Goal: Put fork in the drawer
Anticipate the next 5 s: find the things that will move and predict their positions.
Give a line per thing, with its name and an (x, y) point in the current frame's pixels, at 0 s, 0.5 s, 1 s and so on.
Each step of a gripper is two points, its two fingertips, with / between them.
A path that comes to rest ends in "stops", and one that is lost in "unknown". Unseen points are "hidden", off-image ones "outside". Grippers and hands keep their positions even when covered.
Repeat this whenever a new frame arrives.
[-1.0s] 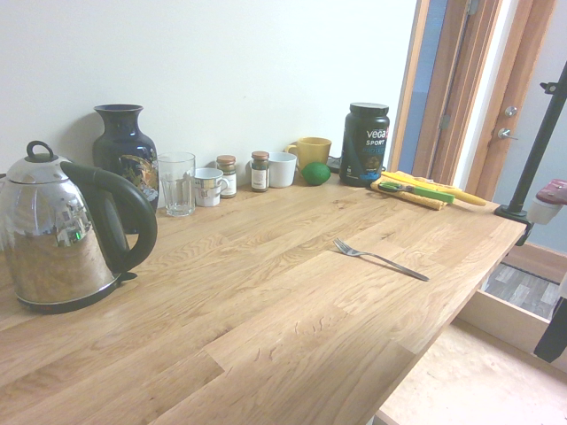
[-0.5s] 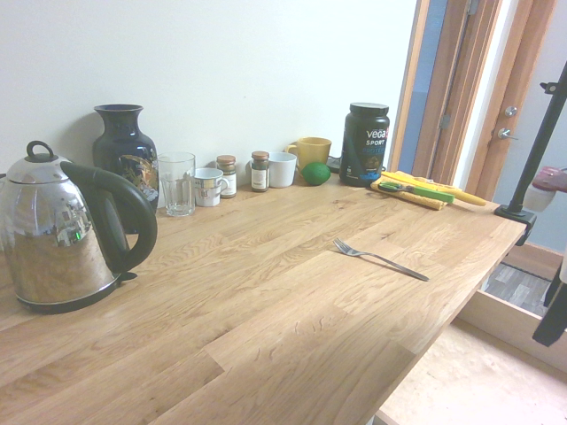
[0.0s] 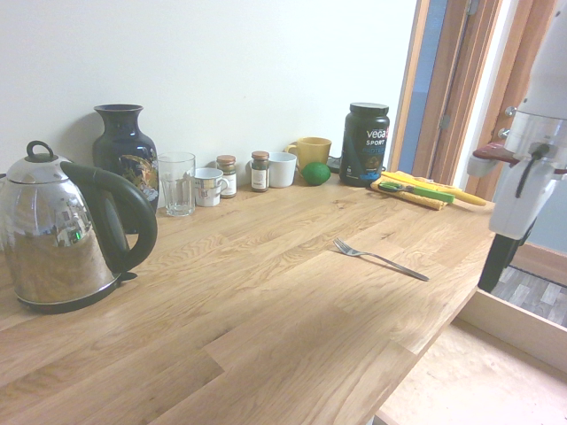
silver fork: (378, 259) (378, 259) (378, 259) (378, 259) (378, 259) (378, 259) (378, 259) (375, 256) (372, 253) (370, 246) (375, 229)
robot gripper: (484, 290)/(503, 267) (431, 258)/(454, 240) (400, 260)/(423, 244) (384, 265)/(407, 248) (369, 266)/(393, 250) (364, 264)/(387, 248) (367, 262)/(381, 252) (365, 258)/(376, 251) (364, 255)/(371, 250) (362, 247)/(368, 243) (367, 231)/(372, 227)

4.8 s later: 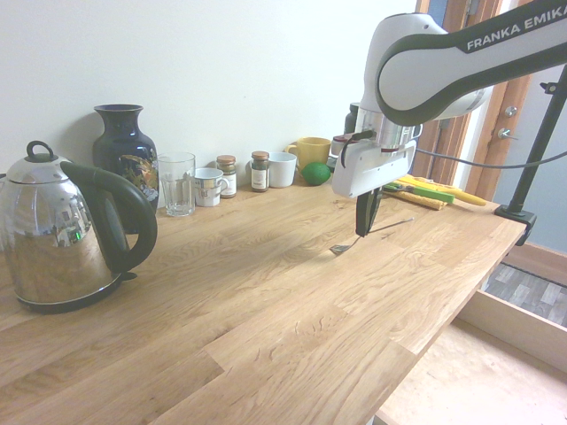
silver fork: (369, 234) (385, 222) (413, 221) (462, 241) (516, 270) (544, 305) (555, 342) (545, 359) (535, 377) (519, 385) (503, 391)
robot gripper: (361, 236)/(366, 232) (376, 224)/(381, 220) (402, 224)/(407, 220) (448, 244)/(453, 240) (503, 272)/(509, 267) outside outside outside (525, 384)/(530, 380) (510, 385)/(515, 381) (499, 392)/(505, 387)

